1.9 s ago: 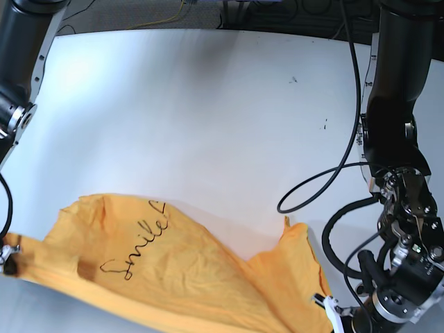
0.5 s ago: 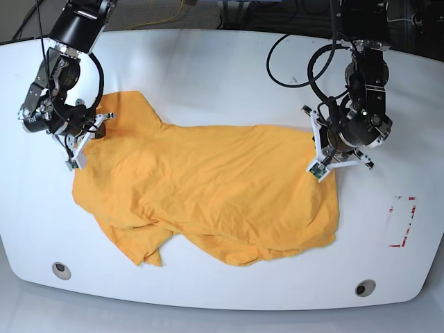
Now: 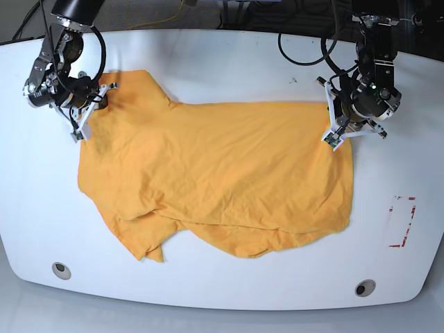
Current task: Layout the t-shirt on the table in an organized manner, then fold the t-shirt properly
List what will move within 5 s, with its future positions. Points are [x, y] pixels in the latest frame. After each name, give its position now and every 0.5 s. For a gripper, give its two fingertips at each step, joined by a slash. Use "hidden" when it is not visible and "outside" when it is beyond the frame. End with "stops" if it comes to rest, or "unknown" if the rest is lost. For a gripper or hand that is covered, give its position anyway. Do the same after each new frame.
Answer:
orange t-shirt: [210, 166] [216, 151] [219, 145] [220, 138] [221, 133] stops
robot's left gripper: [334, 123]/[332, 122] [348, 116]/[346, 115] [350, 107]/[349, 105] [356, 91]/[353, 88] [367, 92]/[352, 77] [368, 96]/[353, 81] [366, 94]/[354, 83] [368, 89]/[356, 77] [372, 83]/[361, 71] [388, 80]/[371, 62] [413, 116]/[395, 99]
robot's right gripper: [104, 108]/[104, 108] [107, 92]/[107, 92] [107, 86]/[107, 86] [110, 74]/[109, 74] [118, 67]/[101, 71] [119, 67]/[99, 72] [119, 69]/[100, 75] [112, 72]/[92, 76] [110, 72]/[90, 76] [108, 73]/[88, 77] [91, 103]/[70, 106]

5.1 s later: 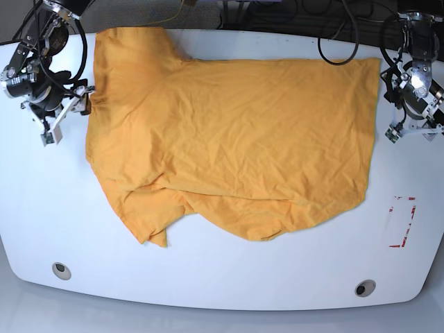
orange t-shirt: [221, 133] [221, 133] [221, 133] [221, 133] [221, 133] [221, 133] [221, 133] [221, 133] [221, 137] [217, 144] [210, 155]
robot's left gripper: [417, 127]/[399, 110] [437, 179]/[417, 163] [409, 225]/[386, 212] [390, 238]/[365, 225] [380, 229]/[355, 215] [378, 226]/[353, 212] [377, 223]/[352, 210] [376, 220]/[352, 206] [376, 216]/[351, 202] stops
robot's right gripper: [87, 113]/[66, 116] [77, 157]/[57, 157] [96, 215]/[79, 212] [117, 243]/[100, 239] [123, 231]/[106, 228] [127, 213]/[111, 209] [144, 213]/[128, 209] [139, 211]/[136, 211] [132, 239]/[131, 239] [124, 273]/[123, 273] [120, 308]/[119, 308]

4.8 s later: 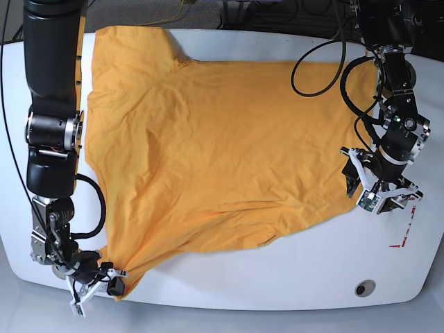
orange t-shirt: [214, 148] [205, 164] [202, 166] [202, 166] [202, 166] [202, 166] [202, 166] [202, 166] [202, 166] [197, 161] [192, 150]
robot's left gripper: [375, 214]/[351, 200] [375, 213]/[351, 200] [375, 213]/[351, 199] [383, 208]/[358, 195] [378, 174]/[355, 162] [374, 155]/[351, 143] stops
robot's right gripper: [121, 293]/[120, 293] [132, 318]/[114, 317] [118, 267]/[87, 264] [114, 222]/[84, 223] [103, 165]/[75, 162] [92, 140]/[65, 134] [98, 125]/[72, 121] [117, 121]/[94, 118] [108, 110]/[104, 109] [98, 93]/[97, 93] [98, 74]/[97, 74]

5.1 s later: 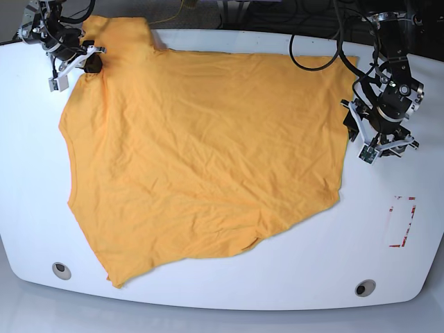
orange t-shirt: [191, 148] [191, 148] [191, 148] [191, 148] [191, 148] [189, 148] [187, 149] [183, 147] [179, 143] stops
robot's left gripper: [376, 157]/[354, 145] [394, 192]/[367, 182] [383, 207]/[344, 198] [354, 208]/[319, 202] [334, 202]/[301, 198] [305, 201]/[299, 199] [294, 213]/[292, 212] [259, 187]/[256, 185] [248, 146]/[246, 143] [256, 149]/[243, 122] [290, 194]/[268, 170]
robot's right gripper: [97, 73]/[96, 73] [97, 75]/[96, 75] [97, 79]/[96, 79] [97, 79]/[96, 79] [97, 79]/[96, 79] [97, 79]/[96, 79] [97, 79]/[96, 79] [97, 82]/[96, 82] [97, 82]/[96, 82] [104, 85]/[103, 85] [107, 87]/[106, 87]

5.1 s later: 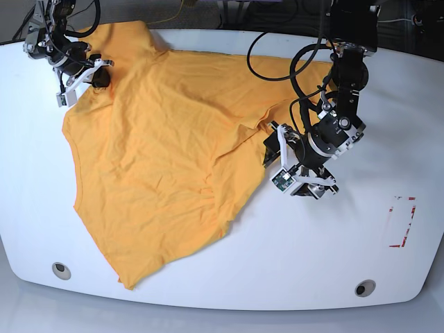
orange t-shirt: [178, 142] [178, 142] [178, 142] [178, 142] [181, 144] [187, 147] [196, 153] [212, 154] [216, 153] [216, 150] [216, 148]
robot's left gripper: [289, 194]/[266, 171] [280, 180]/[256, 162] [273, 174]/[250, 158] [266, 172]/[254, 164] [265, 171]/[263, 170] [284, 201]/[282, 200] [328, 230]/[326, 228] [353, 256]/[351, 255] [360, 263]/[358, 261] [402, 270]/[380, 251] [424, 283]/[399, 265]

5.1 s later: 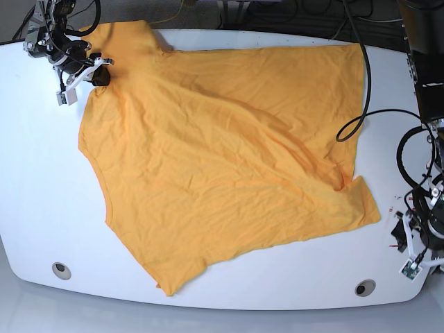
robot's left gripper: [426, 276]/[400, 257] [392, 191]/[366, 169] [382, 140]/[358, 119] [399, 134]/[372, 118] [405, 158]/[374, 146] [394, 143]/[370, 133] [400, 84]/[377, 76] [402, 61]/[370, 54] [391, 59]/[360, 52] [370, 58]/[340, 50] [356, 64]/[326, 52]

